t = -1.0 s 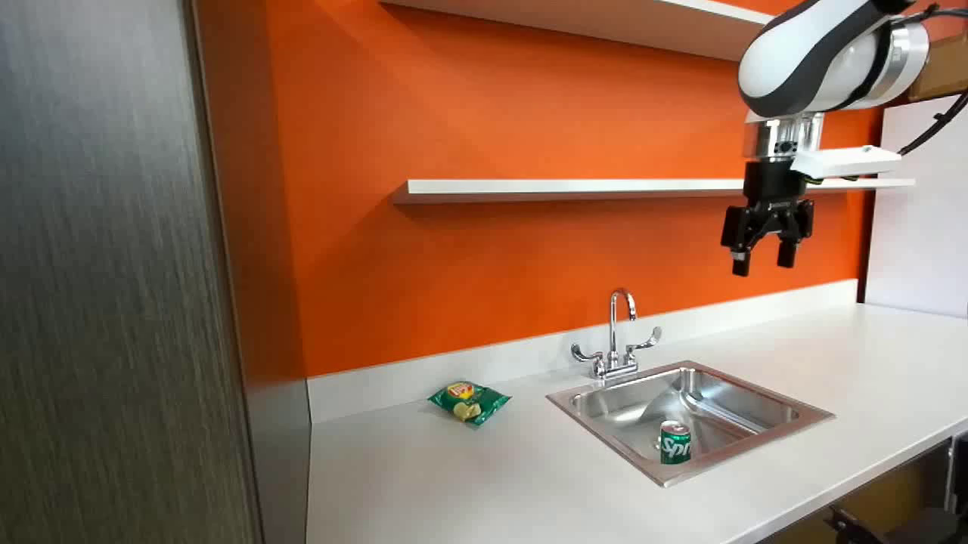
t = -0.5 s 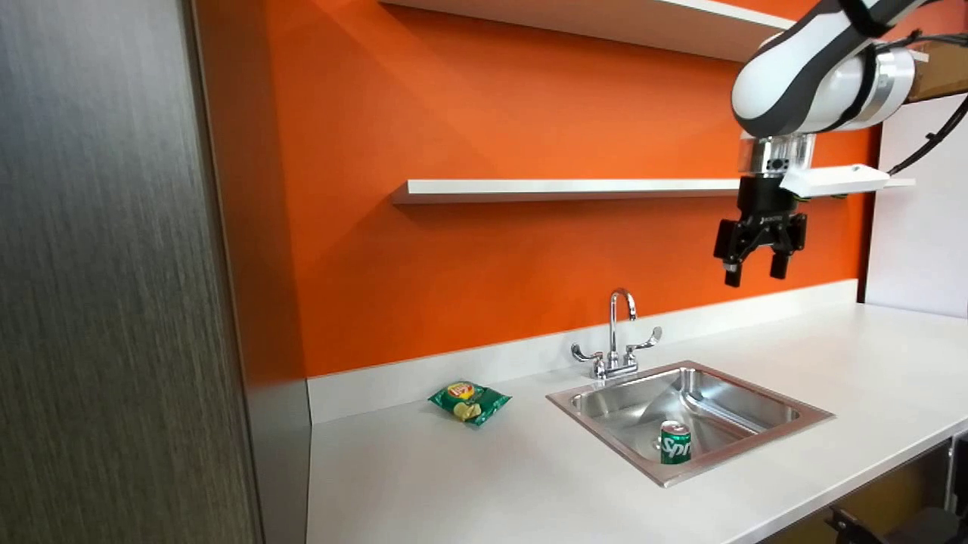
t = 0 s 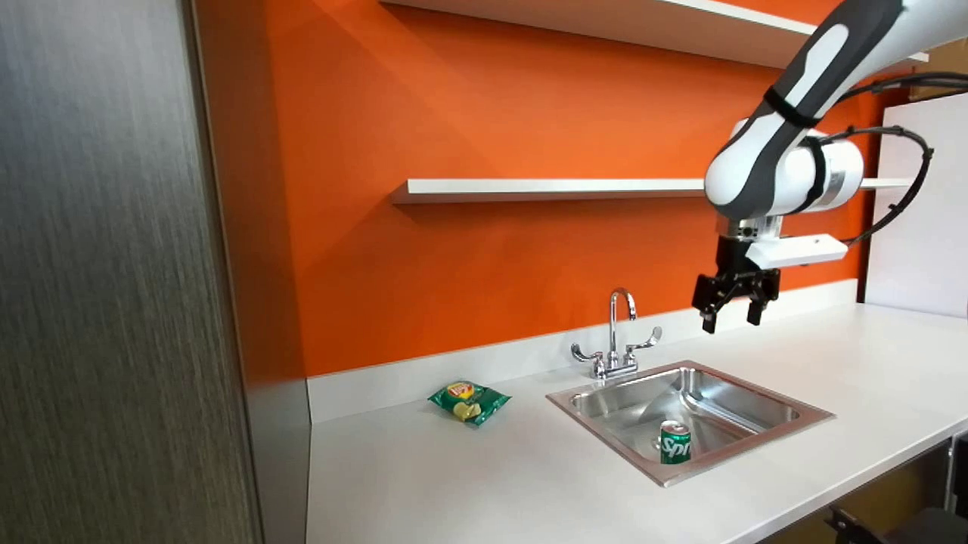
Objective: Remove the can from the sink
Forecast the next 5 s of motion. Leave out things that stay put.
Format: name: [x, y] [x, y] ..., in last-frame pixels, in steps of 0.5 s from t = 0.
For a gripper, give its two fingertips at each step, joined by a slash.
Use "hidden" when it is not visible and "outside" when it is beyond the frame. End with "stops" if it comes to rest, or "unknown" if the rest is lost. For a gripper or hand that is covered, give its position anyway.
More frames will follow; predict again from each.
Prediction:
green Sprite can: [675, 449] [675, 449] [675, 449] [675, 449] [675, 449] [675, 449] [675, 449] [668, 445] [661, 425] [652, 399] [639, 413]
gripper: [750, 322]/[712, 331] [740, 370]/[700, 377] [717, 391]/[677, 397] [705, 411]/[665, 418] [700, 425]/[661, 432] [693, 432]/[655, 440] [686, 436]/[652, 443] [679, 438]/[654, 443] [670, 414]/[645, 419] [660, 384]/[636, 391] [648, 382]/[625, 391]

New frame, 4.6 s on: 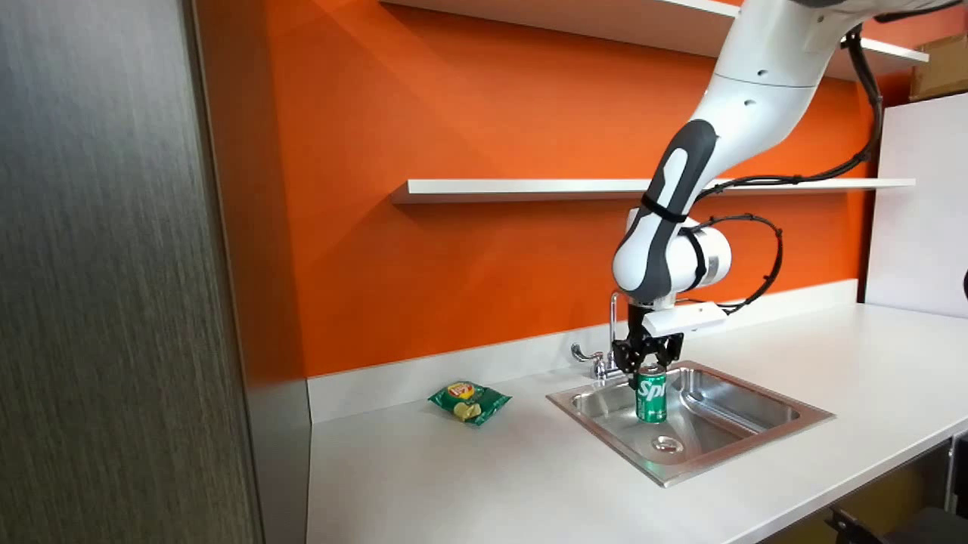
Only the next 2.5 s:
green Sprite can: [650, 394] [636, 418] [622, 440] [612, 452] stops
gripper: [658, 379]/[634, 386] [644, 389]/[621, 398] [623, 423]/[602, 437] [615, 431]/[593, 446] [614, 409]/[583, 430] [619, 372]/[583, 390]

